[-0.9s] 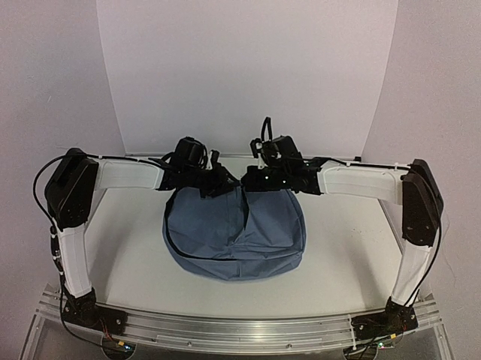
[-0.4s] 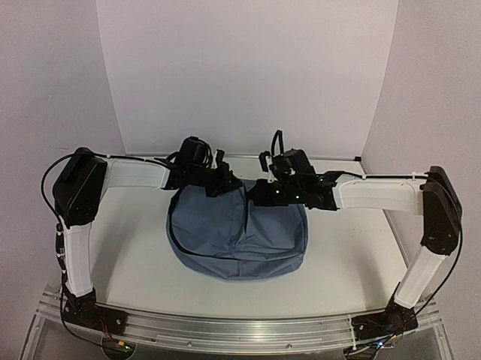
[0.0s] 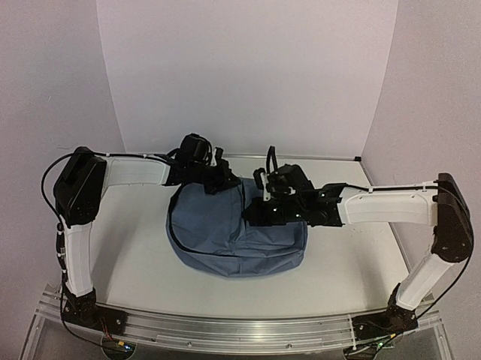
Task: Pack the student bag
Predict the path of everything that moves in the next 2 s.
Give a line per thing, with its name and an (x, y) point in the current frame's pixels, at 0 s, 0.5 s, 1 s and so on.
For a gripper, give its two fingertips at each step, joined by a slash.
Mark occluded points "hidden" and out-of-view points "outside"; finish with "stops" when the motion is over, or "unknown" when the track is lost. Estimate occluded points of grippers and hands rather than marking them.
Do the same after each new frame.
left gripper: (240, 182)/(240, 180) (236, 179)/(237, 177) (208, 171)/(218, 165) (130, 166)/(138, 161) (101, 181)/(99, 173)
right gripper: (242, 216)/(242, 214) (243, 239)/(244, 236) (249, 221)/(256, 210) (320, 178)/(327, 167) (364, 178)/(364, 163)

